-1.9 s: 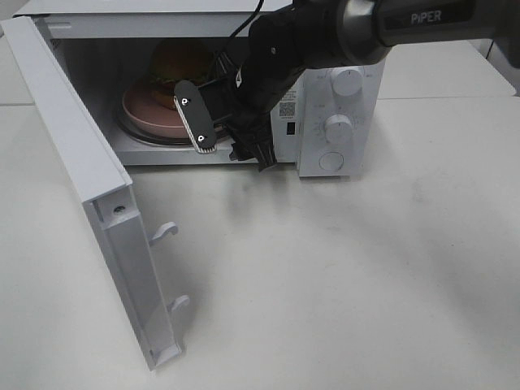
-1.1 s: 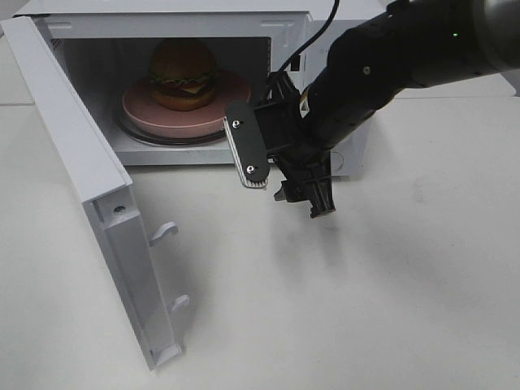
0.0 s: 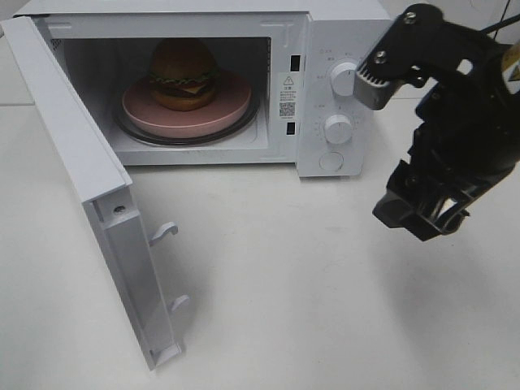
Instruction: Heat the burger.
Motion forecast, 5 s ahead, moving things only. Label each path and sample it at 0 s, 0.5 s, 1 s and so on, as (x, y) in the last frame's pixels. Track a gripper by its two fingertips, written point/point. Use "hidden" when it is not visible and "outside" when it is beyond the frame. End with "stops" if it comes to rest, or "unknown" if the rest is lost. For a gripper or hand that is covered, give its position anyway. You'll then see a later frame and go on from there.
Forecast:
right gripper: (379, 214)/(401, 171) (469, 244)/(505, 180) outside outside outside outside outside outside outside outside outside

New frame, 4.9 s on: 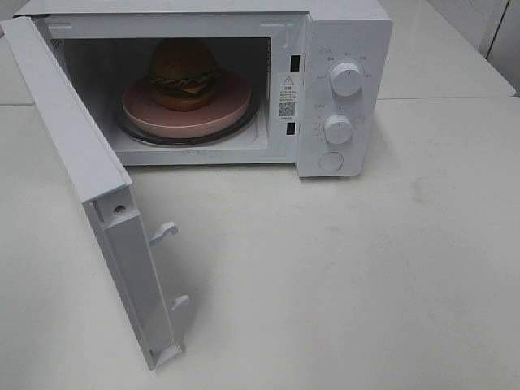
white microwave door: (88, 182) (88, 182) (88, 182) (88, 182) (102, 175) (117, 165) (136, 146) (156, 126) (168, 110) (170, 104) (170, 101)
left gripper: outside outside outside outside outside (105, 163)/(111, 172) (145, 132)/(152, 139) (185, 101)/(193, 107) (213, 74)/(222, 77) (222, 68)/(232, 71) (231, 70)/(242, 74)

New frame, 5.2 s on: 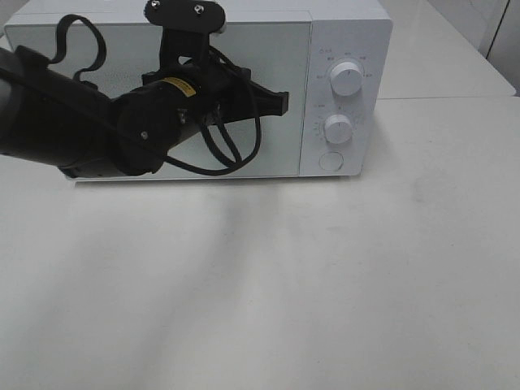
left gripper: (235, 71)/(245, 75) (237, 136)/(249, 141) (239, 187)/(253, 194) outside outside outside outside outside outside outside outside

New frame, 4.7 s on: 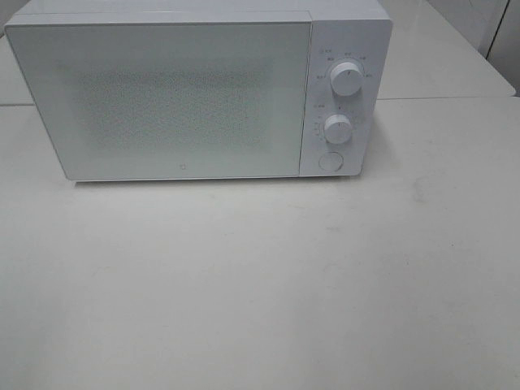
right gripper: outside outside outside outside outside (463, 61)/(515, 63) (411, 103)/(483, 103) (367, 139)/(432, 139) (339, 131)/(398, 131) (315, 124)/(371, 125) (311, 120)/(366, 121)

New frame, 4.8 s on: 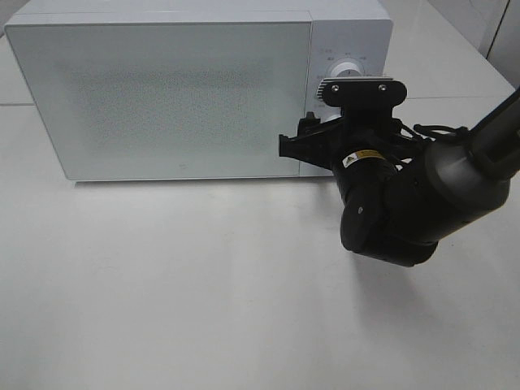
right gripper: (310, 117)/(366, 118) (312, 124)/(366, 125) (318, 125)/(359, 126) (325, 126)/(352, 127) (325, 125)/(352, 129) (325, 124)/(352, 130) (327, 121)/(350, 133) (330, 119)/(348, 137) (333, 117)/(345, 140) (338, 116)/(339, 141) (342, 116)/(335, 141)

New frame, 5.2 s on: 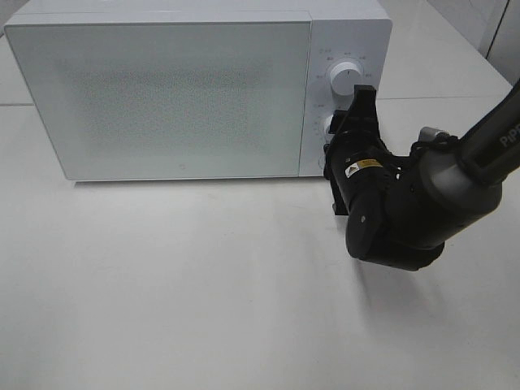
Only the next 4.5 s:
right gripper: (344, 116)/(333, 141) (346, 117)/(331, 139) (347, 118)/(330, 139) (347, 114)/(328, 144) (346, 108)/(324, 152) (336, 104)/(331, 159) (324, 93)/(317, 131) (368, 119)/(358, 156) outside outside

